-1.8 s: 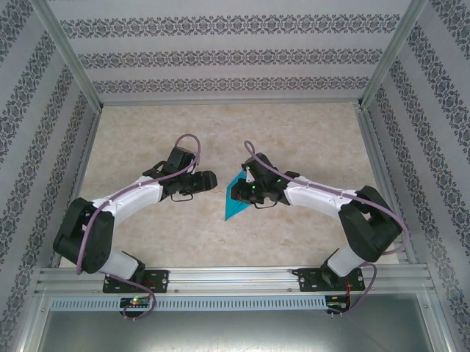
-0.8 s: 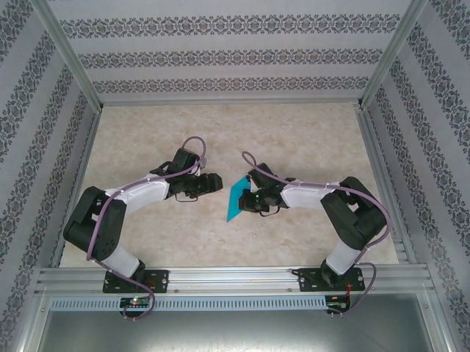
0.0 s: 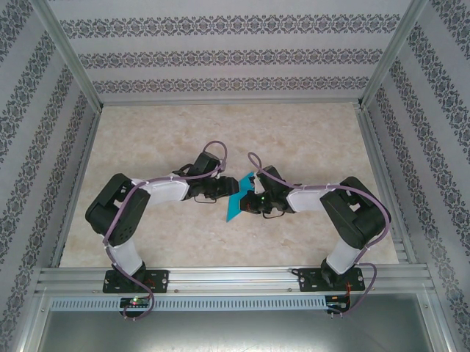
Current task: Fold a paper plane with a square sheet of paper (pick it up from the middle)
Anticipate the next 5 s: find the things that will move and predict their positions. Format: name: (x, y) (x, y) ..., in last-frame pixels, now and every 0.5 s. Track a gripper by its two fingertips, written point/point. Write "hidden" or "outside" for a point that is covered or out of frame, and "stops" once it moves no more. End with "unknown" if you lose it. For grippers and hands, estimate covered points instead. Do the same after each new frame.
robot's left gripper: (228, 193)/(238, 190) (230, 192)/(240, 190) (229, 191)/(240, 189) (234, 193)/(241, 192) (236, 194)/(240, 193) (234, 200)/(236, 200) (234, 202)/(235, 202) (236, 203)/(237, 203) (236, 203)/(237, 204) (242, 204)/(243, 204) (243, 206)/(244, 207)
robot's right gripper: (241, 208)/(241, 208) (241, 208)/(241, 208) (242, 207)/(242, 207) (242, 207)/(242, 207) (243, 207)/(243, 207) (244, 207)/(244, 207) (244, 207)/(244, 207) (245, 206)/(245, 206) (250, 206)/(250, 206) stops

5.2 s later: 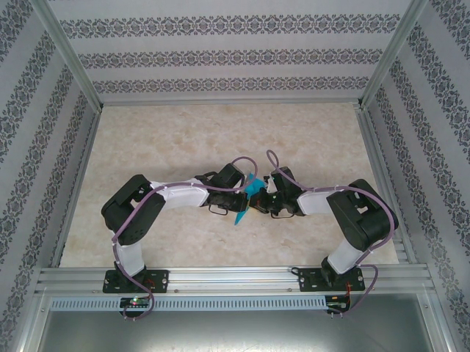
robot's right gripper: (249, 205)/(249, 205) (250, 204)/(250, 204) (250, 204)/(250, 204) (257, 200)/(257, 200) (258, 193)/(258, 193) (256, 194)/(256, 194) (255, 195)/(255, 195) stops

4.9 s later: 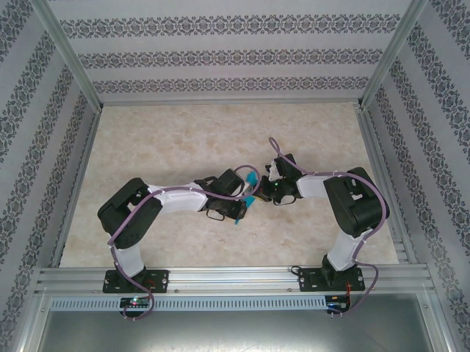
robot's left gripper: (241, 213)/(243, 214) (239, 215)/(242, 217) (233, 220)/(237, 223) (232, 216)/(237, 219) (235, 214)/(239, 216) (233, 215)/(236, 217) (229, 219)/(231, 221) (229, 220)/(230, 220) (229, 216)/(233, 218) (235, 210)/(237, 211) (235, 214)/(237, 215)

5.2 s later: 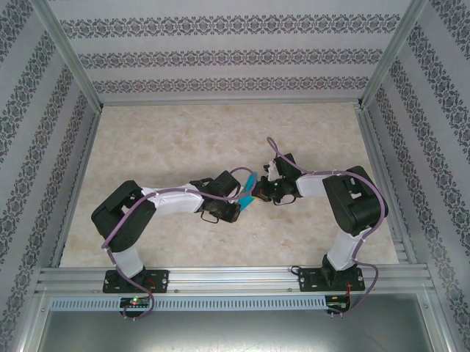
robot's left gripper: (234, 216)/(236, 217) (233, 216)/(235, 217) (233, 216)/(235, 217) (234, 216)/(235, 217) (235, 215)/(236, 216) (234, 208)/(235, 208) stops
robot's right gripper: (252, 195)/(252, 195) (252, 195)/(252, 195) (253, 193)/(253, 193) (241, 196)/(241, 197) (240, 198)/(240, 198) (239, 197)/(239, 197) (239, 197)/(239, 197) (240, 196)/(240, 196) (248, 182)/(248, 182) (255, 173)/(255, 173) (244, 186)/(244, 186)

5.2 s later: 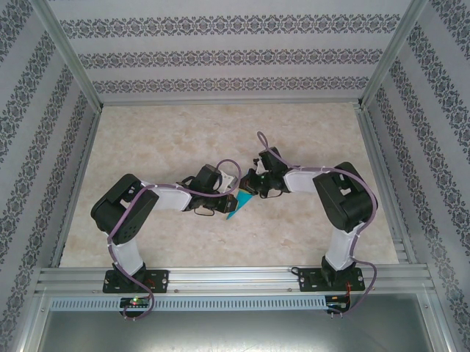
robot's left gripper: (236, 207)/(236, 207) (235, 207)/(236, 207) (234, 208)/(235, 208) (232, 209)/(233, 210) (233, 209)/(234, 210) (232, 210)/(233, 210) (228, 216)/(229, 216) (226, 222)/(226, 222) (220, 228)/(221, 228) (225, 218)/(229, 220) (230, 209)/(241, 214)
robot's right gripper: (240, 188)/(240, 188) (241, 186)/(241, 186) (242, 183)/(242, 183) (253, 166)/(253, 166) (246, 180)/(246, 180) (240, 193)/(240, 193) (239, 194)/(240, 194) (240, 194)/(240, 194) (239, 191)/(239, 191) (243, 188)/(245, 189) (265, 173)/(271, 178)

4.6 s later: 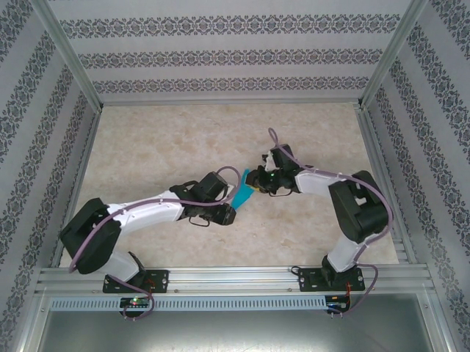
robot's left gripper: (226, 216)/(232, 218) (231, 208)/(242, 213) (229, 202)/(239, 208) (227, 202)/(235, 206) (230, 204)/(233, 206) (228, 202)/(228, 202) stops
robot's right gripper: (246, 183)/(249, 185) (268, 177)/(274, 181) (272, 180)/(279, 184) (272, 180)/(279, 185) (268, 181)/(275, 186) (251, 188)/(259, 195) (240, 195)/(248, 202) (232, 193)/(241, 200) (231, 194)/(236, 199) (233, 197)/(234, 198) (237, 195)/(238, 195)

